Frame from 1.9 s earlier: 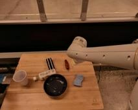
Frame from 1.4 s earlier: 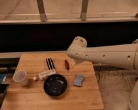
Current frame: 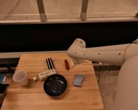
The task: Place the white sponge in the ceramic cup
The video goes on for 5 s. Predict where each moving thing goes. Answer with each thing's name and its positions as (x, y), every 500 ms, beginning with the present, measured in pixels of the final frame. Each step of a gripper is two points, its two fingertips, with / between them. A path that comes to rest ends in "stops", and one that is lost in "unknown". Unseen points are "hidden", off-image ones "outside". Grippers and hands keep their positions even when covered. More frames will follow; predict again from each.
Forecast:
blue-grey sponge: (78, 80) (78, 80) (78, 80) (78, 80) (78, 80) (79, 81) (74, 72) (68, 64) (60, 58) (58, 57) (51, 58)
robot's right gripper: (71, 67)/(85, 62) (71, 71)/(83, 67) (71, 76)/(84, 73) (72, 78)/(86, 76) (75, 79)/(84, 79) (79, 79)/(80, 79) (77, 70)/(78, 70) (67, 59)/(68, 59) (57, 53)/(58, 53) (58, 53)/(59, 53) (54, 53)/(54, 52)

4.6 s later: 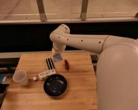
blue-grey sponge: (58, 57) (49, 58) (40, 59) (30, 62) (21, 65) (19, 67) (21, 71) (20, 73) (19, 74) stops
robot's right gripper: (58, 53)/(58, 53) (52, 52)/(52, 52) (38, 54)/(39, 53) (27, 59)/(28, 58) (15, 62)/(16, 62) (15, 63)/(15, 62) (18, 69)/(19, 68) (15, 70)/(16, 69) (15, 71)/(15, 70) (14, 73)/(17, 70) (10, 76)/(20, 67)

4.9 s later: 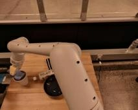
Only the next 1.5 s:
robot's right gripper: (11, 76)/(19, 67) (10, 77)/(21, 66) (10, 77)/(21, 65) (10, 72)/(21, 61)

